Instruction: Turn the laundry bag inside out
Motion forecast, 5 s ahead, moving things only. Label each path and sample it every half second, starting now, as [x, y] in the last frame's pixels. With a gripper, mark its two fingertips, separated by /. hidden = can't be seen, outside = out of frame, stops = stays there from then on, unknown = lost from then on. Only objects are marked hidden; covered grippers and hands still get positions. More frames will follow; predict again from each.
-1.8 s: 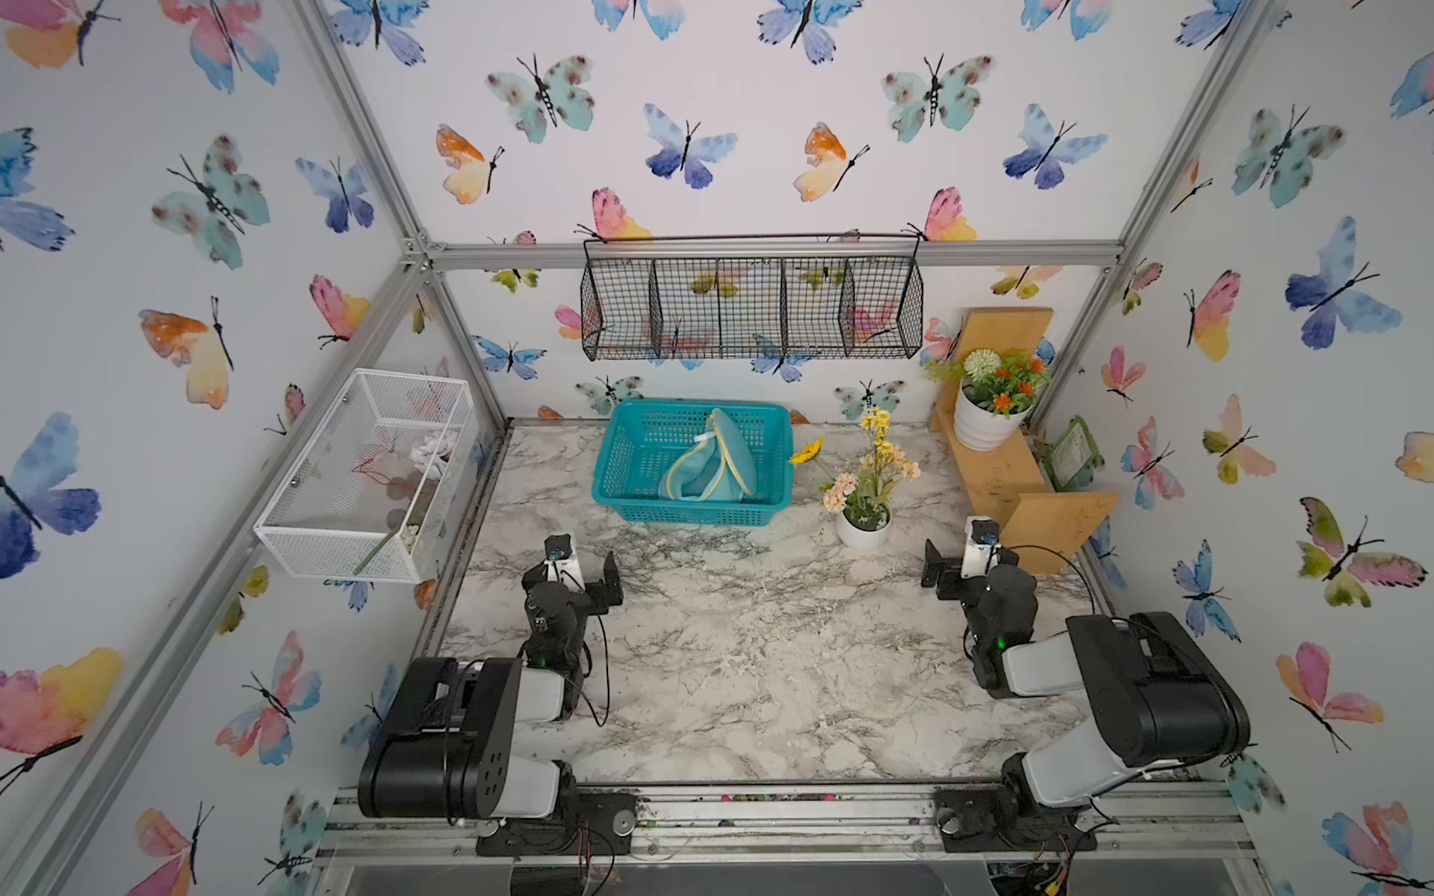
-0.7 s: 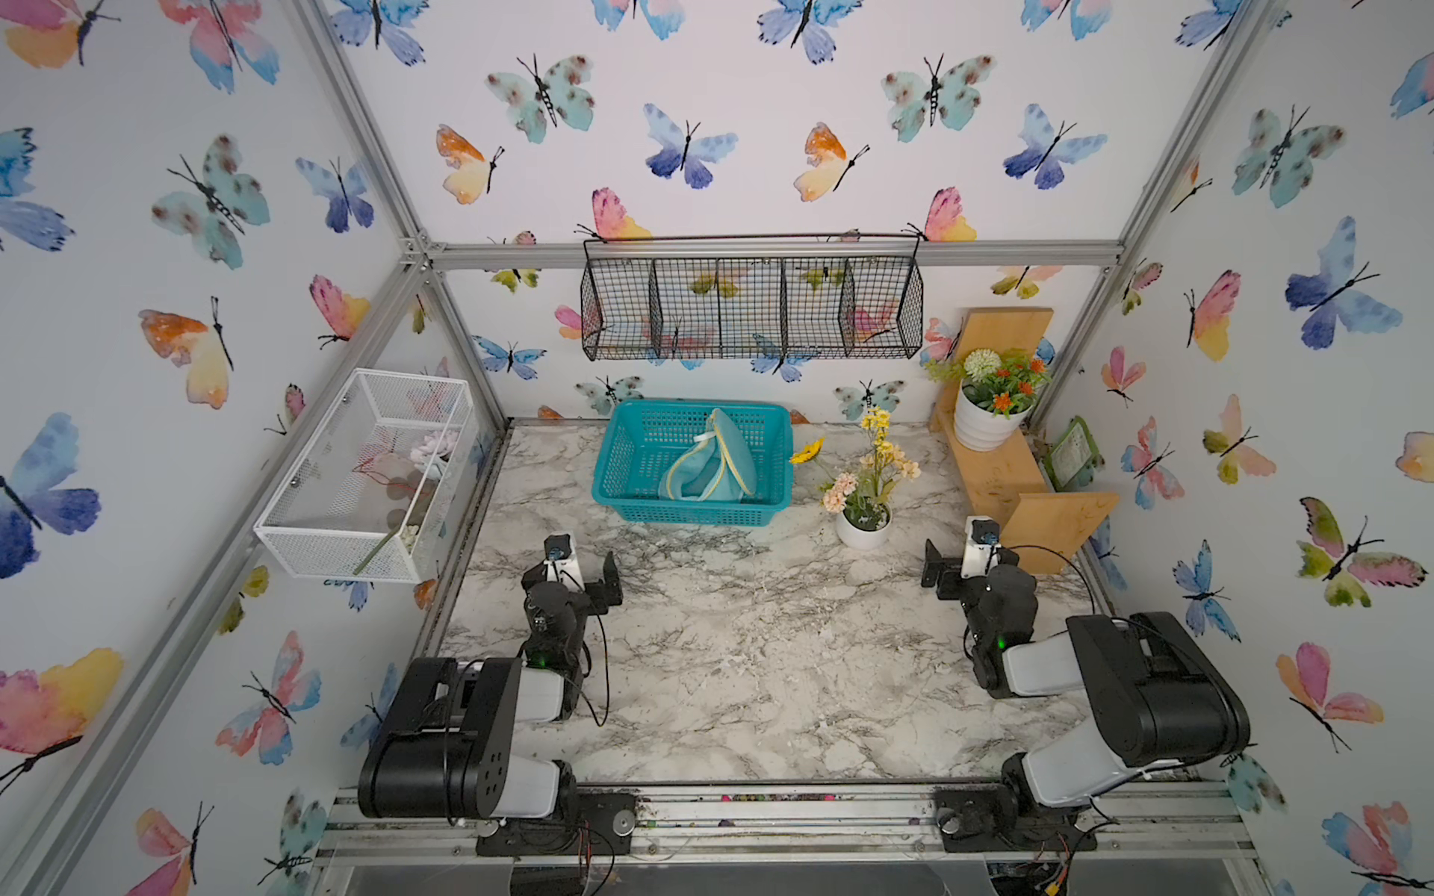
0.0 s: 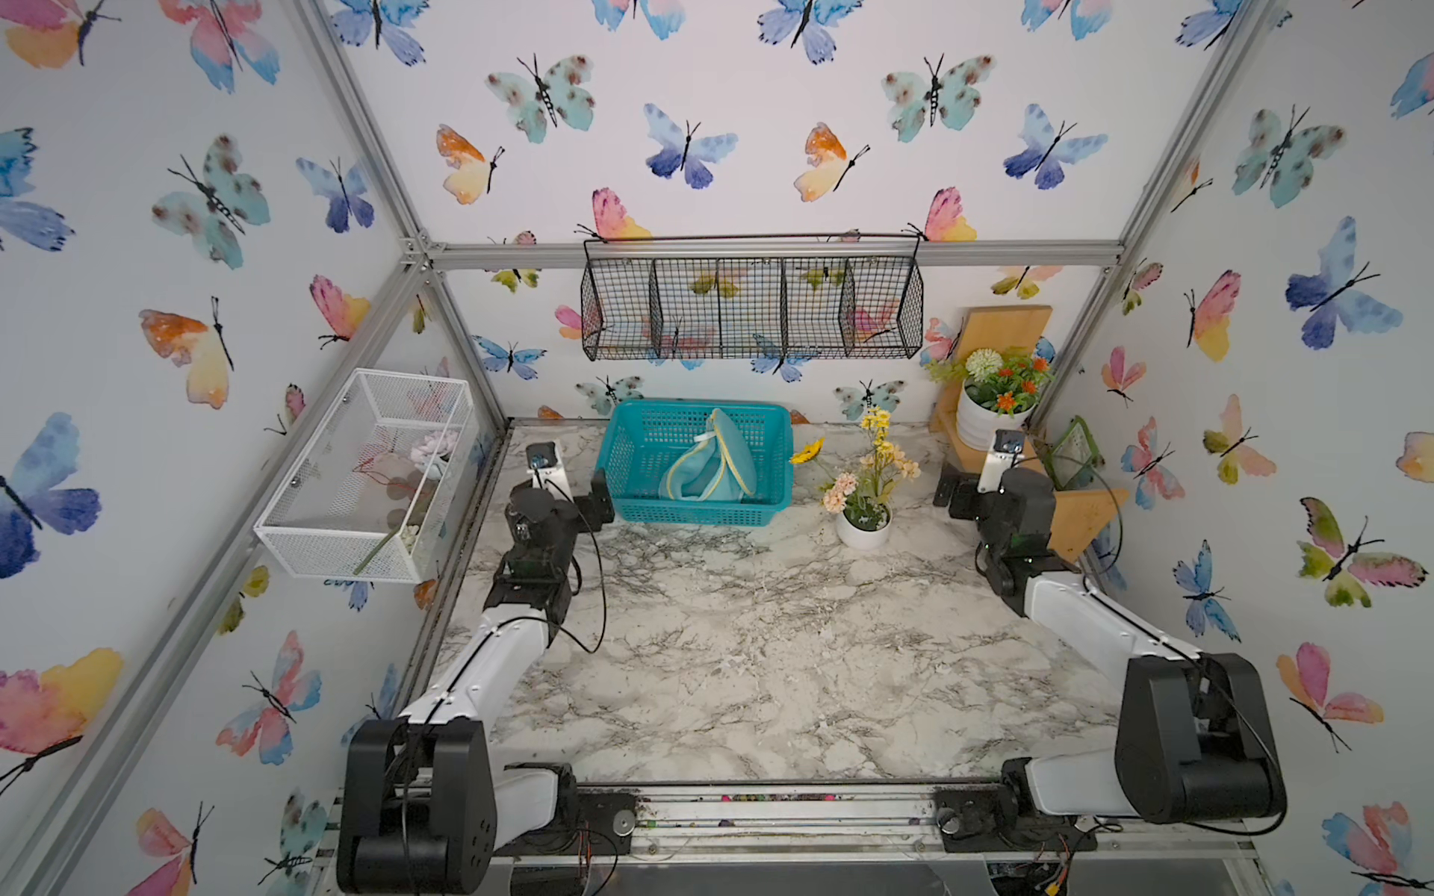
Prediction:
white pot with sunflower and peach flowers: [863, 484] [863, 484] [863, 484] [863, 484] [882, 449] [924, 421] [1014, 437] stops
robot's left gripper: [551, 479]/[604, 474] [605, 515]/[654, 509] [603, 527]/[652, 521] [602, 536]/[651, 531] [603, 538]/[651, 532] [602, 532]/[651, 526] [600, 538]/[649, 532] [599, 538]/[649, 533] [600, 529]/[654, 524] [606, 506]/[659, 499] [612, 496]/[664, 485]
robot's right gripper: [947, 466]/[1006, 472] [898, 520]/[930, 534] [883, 509]/[908, 523] [877, 519]/[897, 528] [897, 523]/[899, 524] [970, 446]/[973, 446] [1060, 473]/[1062, 473] [1049, 484]/[1051, 485] [1042, 459]/[1075, 470] [1070, 430]/[1108, 448] [825, 436]/[855, 441]

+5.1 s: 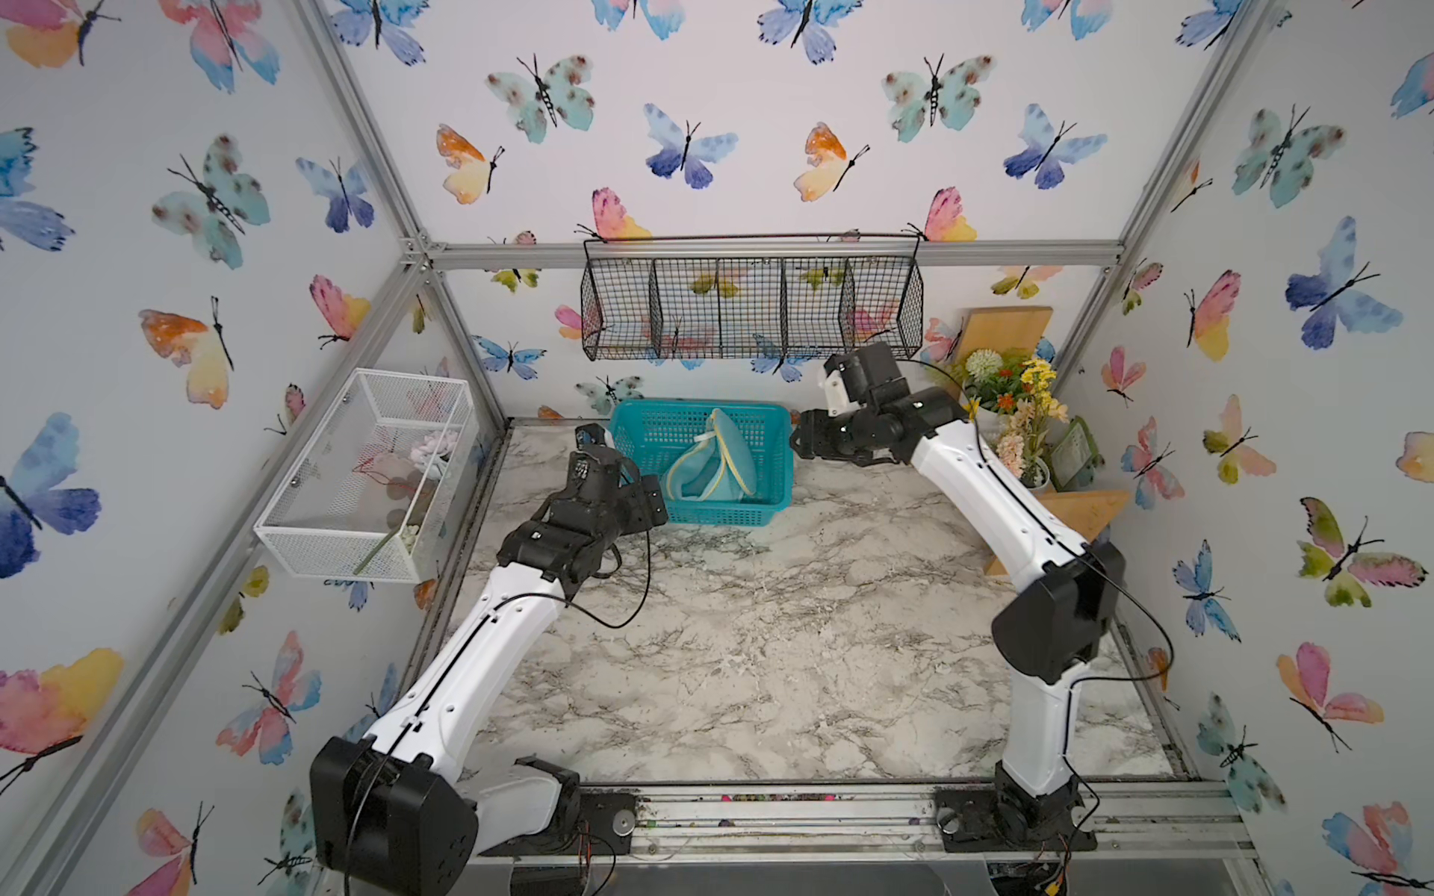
teal mesh laundry bag with yellow trim: [708, 464] [708, 464] [708, 464] [709, 456] [721, 434] [749, 477] [750, 479] [751, 481] [751, 484] [758, 483] [765, 482]
robot's left gripper: [608, 501]/[659, 490] [593, 514]/[650, 498] [602, 516]/[660, 500] [604, 511]/[662, 495] [613, 471]/[671, 456] [664, 451]/[707, 431] [686, 493]/[727, 467] [708, 508]/[752, 486] [715, 495]/[716, 495] [674, 510]/[699, 502] [694, 535]/[727, 515]
robot's right gripper: [791, 441]/[821, 444] [714, 435]/[750, 434] [711, 459]/[747, 457] [721, 451]/[729, 451] [775, 402]/[778, 401] [809, 454]/[812, 454] [804, 451]/[807, 450] [794, 450]/[797, 449] [802, 444]/[805, 443] [816, 443]/[819, 442] [799, 433]/[802, 432]

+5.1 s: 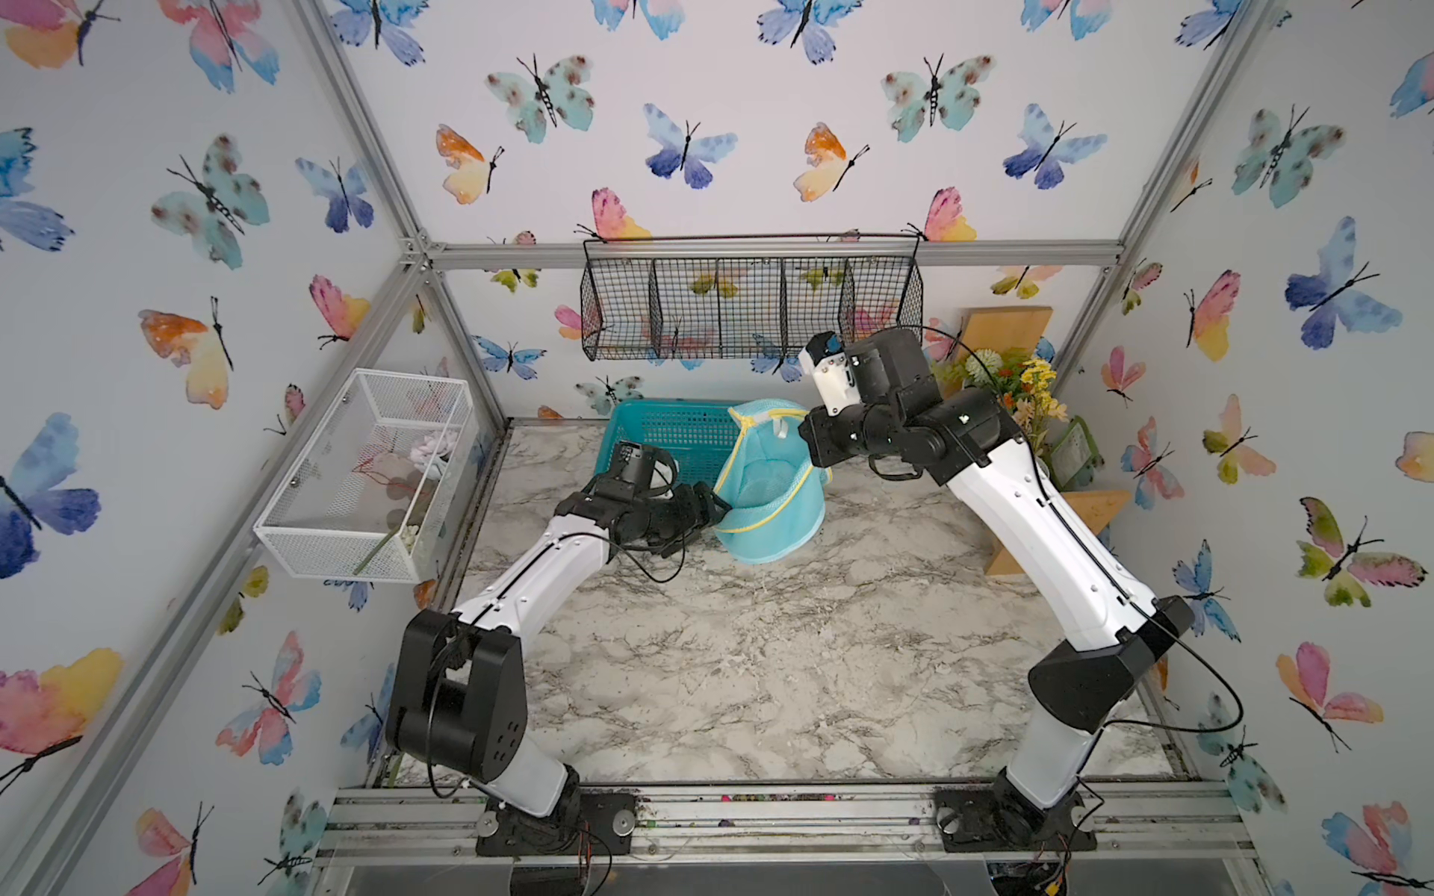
teal mesh laundry bag with yellow trim: [766, 482] [755, 466] [741, 439] [744, 432] [743, 431] [737, 414] stops
robot's left gripper: [704, 535]/[734, 513] [736, 512]/[743, 498] [722, 450]/[723, 449] [722, 452]/[724, 451] [732, 428]/[732, 427] [726, 420]/[726, 419] [711, 408]/[710, 407] [718, 415]/[717, 413] [718, 414]/[718, 413] [723, 432]/[724, 430] [732, 419]/[733, 418]
robot's right gripper: [799, 431]/[802, 430] [792, 427]/[795, 426] [803, 427]/[839, 435] [776, 449]/[804, 467] [764, 475]/[770, 489] [767, 420]/[764, 428] [781, 421]/[772, 438] [784, 399]/[776, 419] [812, 385]/[826, 399] [773, 419]/[791, 429] [768, 456]/[784, 477]

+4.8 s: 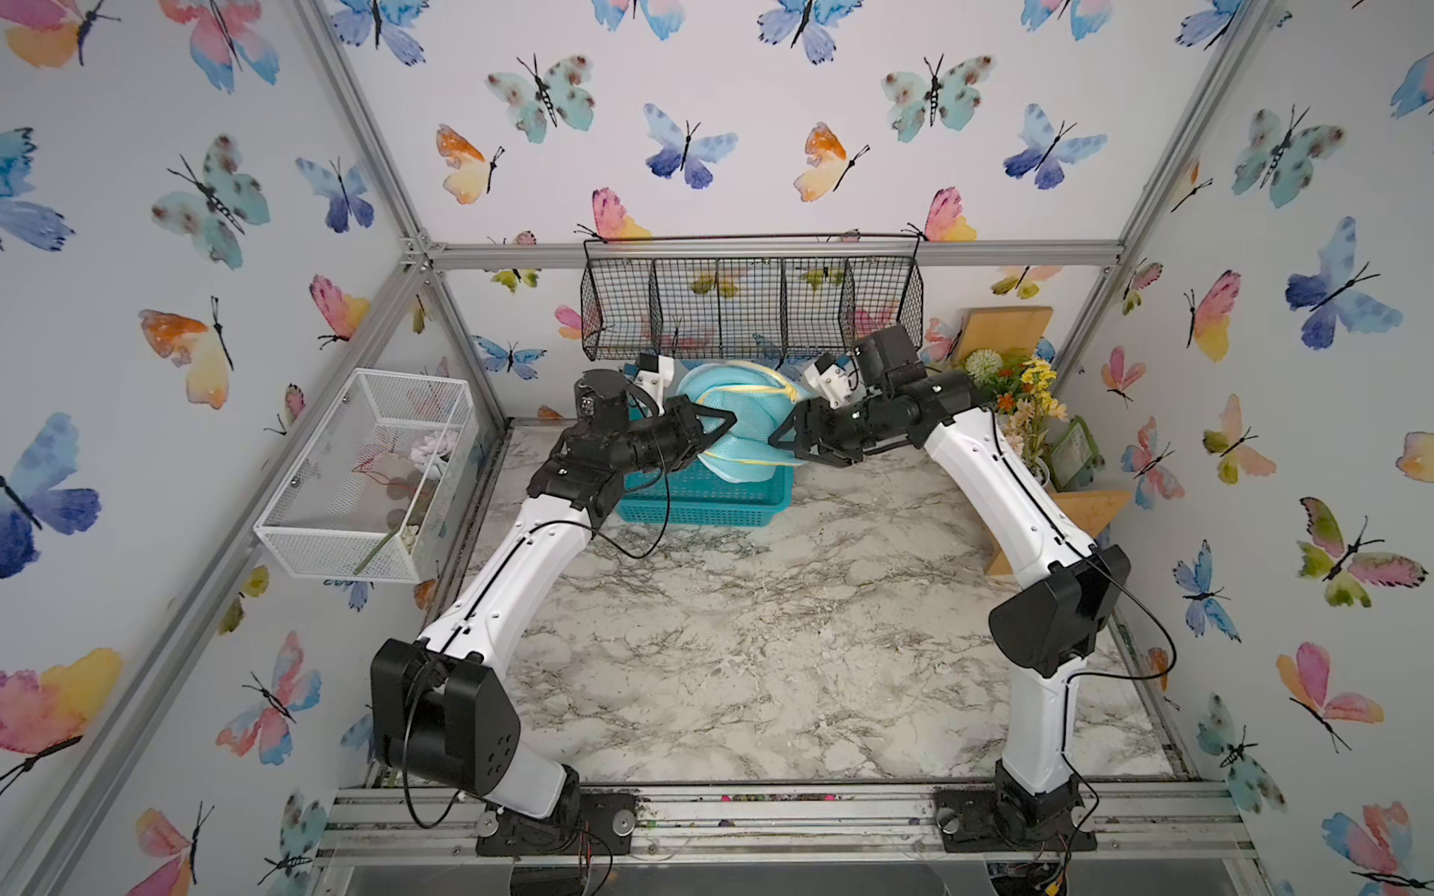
teal mesh laundry bag with yellow trim: [737, 419] [735, 406] [731, 405] [736, 418] [773, 408] [771, 446] [768, 441] [766, 436] [767, 429] [770, 405] [768, 402]
robot's left gripper: [731, 418]/[732, 417] [733, 405]/[734, 404] [736, 408]/[736, 406] [728, 440]/[736, 428] [700, 442]/[733, 416] [746, 443]/[754, 437] [744, 457]/[757, 448] [722, 446]/[746, 429] [720, 453]/[744, 432] [730, 441]/[742, 417] [733, 437]/[736, 409]
robot's right gripper: [771, 442]/[796, 453] [766, 419]/[767, 447] [753, 409]/[749, 430] [753, 424]/[752, 426] [777, 412]/[778, 413] [778, 448]/[780, 449] [771, 446]/[773, 446] [766, 450]/[767, 451] [777, 430]/[777, 432] [776, 410]/[775, 412] [774, 423]/[773, 425]

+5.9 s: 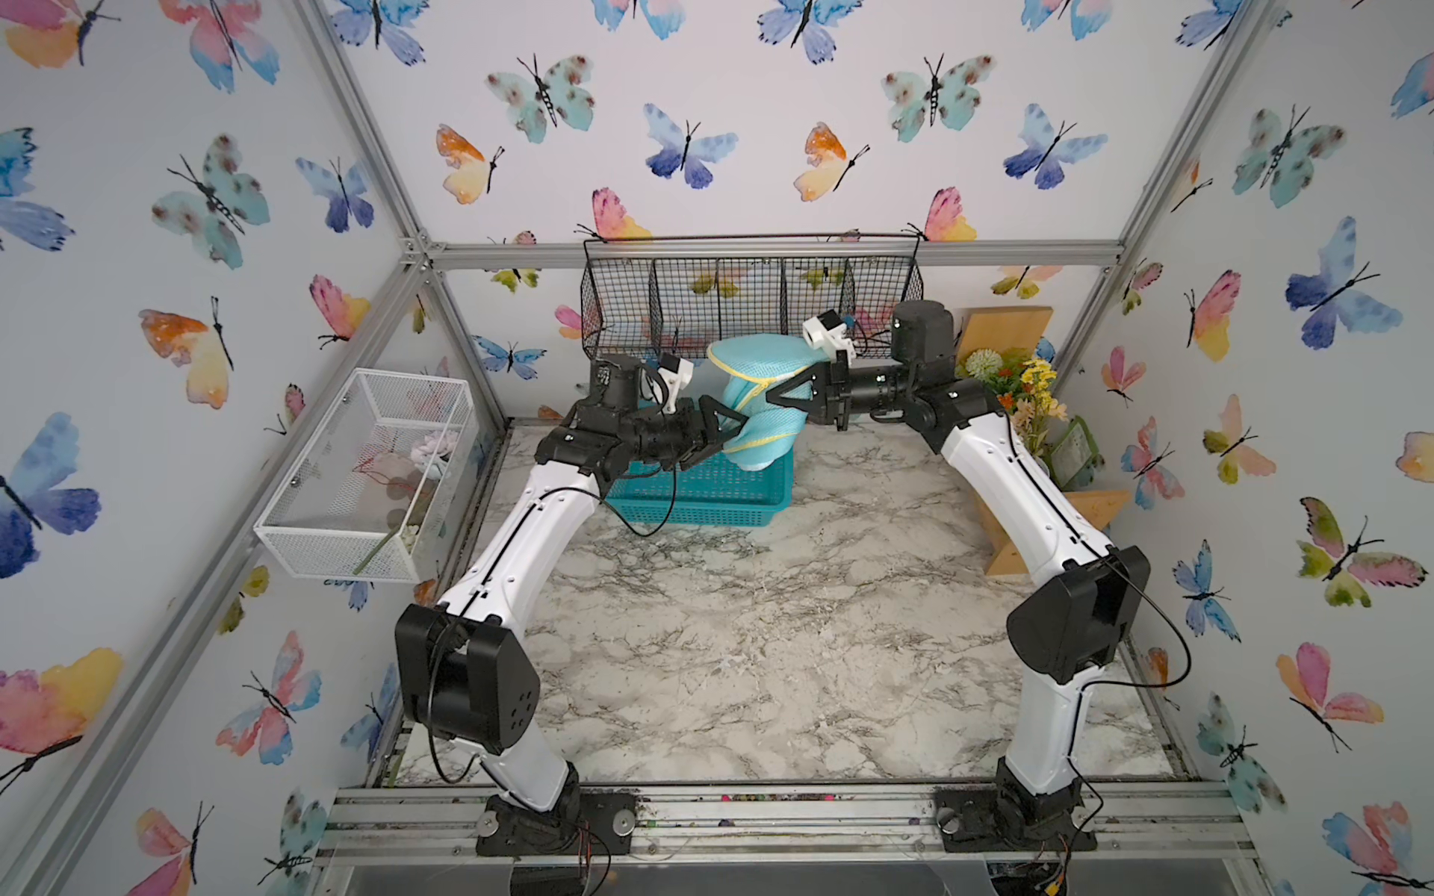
teal mesh laundry bag with yellow trim: [764, 396] [764, 420] [772, 404] [784, 376] [788, 378] [778, 388] [777, 409] [785, 413] [796, 408] [801, 408] [796, 426]
robot's left gripper: [730, 445]/[751, 428] [738, 477]/[759, 459] [752, 460]/[761, 433] [764, 431]/[752, 403] [772, 418]/[763, 400] [754, 418]/[749, 406] [736, 416]/[733, 405] [741, 413]/[742, 411] [769, 407]/[769, 401] [786, 400]/[786, 399] [757, 443]/[759, 442]
robot's right gripper: [769, 395]/[769, 397] [768, 418]/[769, 420] [770, 395]/[769, 398] [790, 382]/[788, 384] [788, 396]/[787, 398] [774, 402]/[774, 404] [786, 439]/[802, 451] [800, 433]/[815, 441] [805, 429]/[811, 434] [801, 426]/[803, 429] [793, 424]/[808, 438]

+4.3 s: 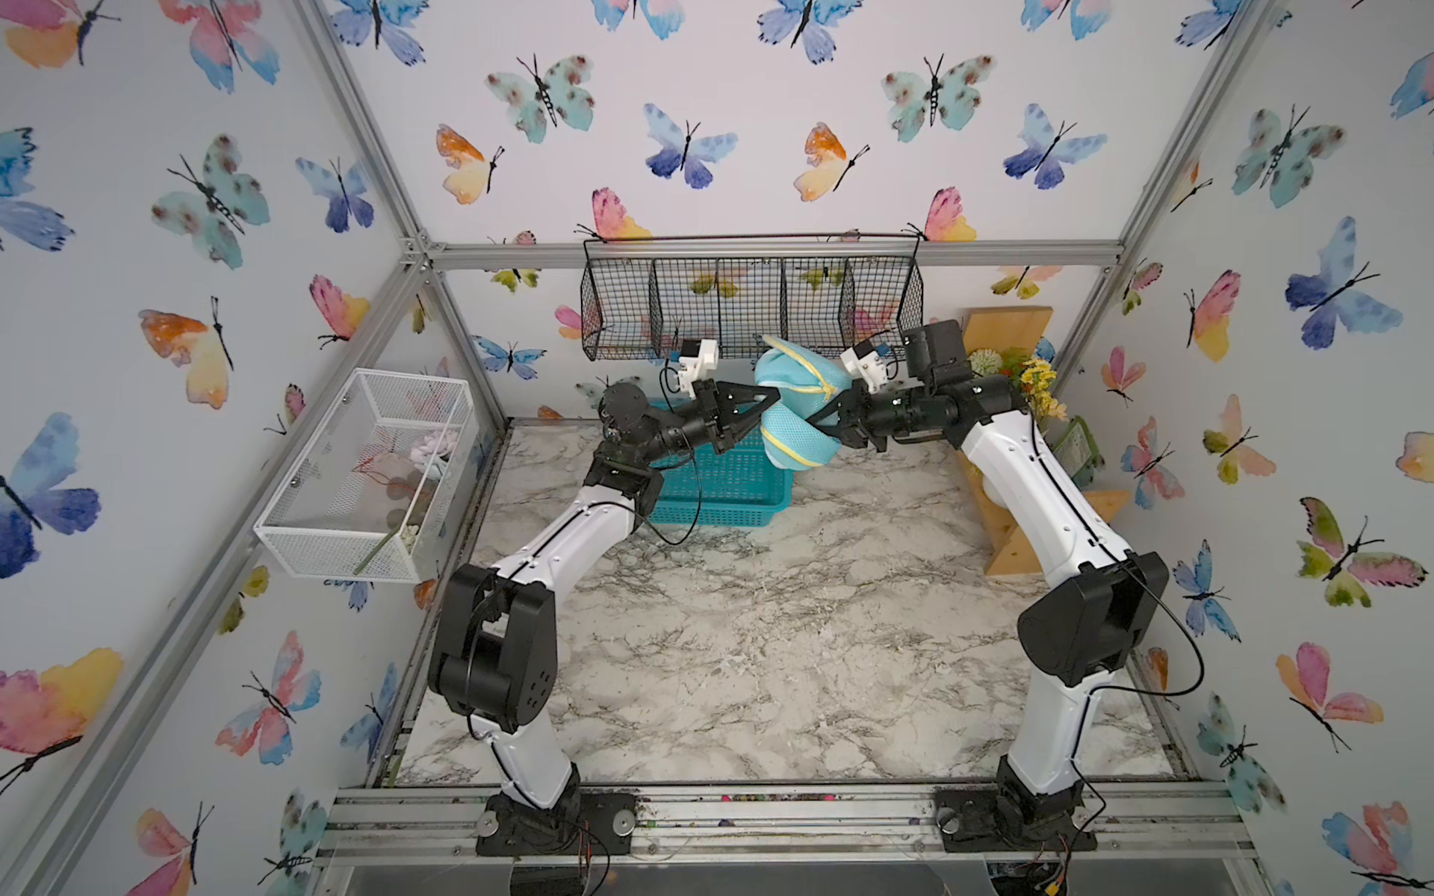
teal mesh laundry bag with yellow trim: [802, 405] [800, 410] [791, 444] [800, 452] [792, 471] [789, 473] [796, 468] [802, 470] [798, 463] [793, 453] [791, 423]
robot's left gripper: [782, 402]/[781, 398] [781, 408]/[782, 407] [754, 470]/[756, 469] [755, 459]/[757, 458] [758, 456]/[759, 455] [763, 451]/[764, 449] [770, 443]/[771, 441] [767, 454]/[768, 452] [773, 446]/[774, 445] [783, 416]/[783, 415] [779, 396]/[779, 395]
robot's right gripper: [800, 426]/[803, 428] [797, 424]/[806, 433] [792, 443]/[812, 447] [826, 442]/[856, 438] [820, 432]/[846, 425] [789, 484]/[819, 453] [788, 476]/[820, 446] [799, 444]/[812, 433] [803, 451]/[804, 451] [803, 438]/[801, 443] [812, 420]/[789, 446]

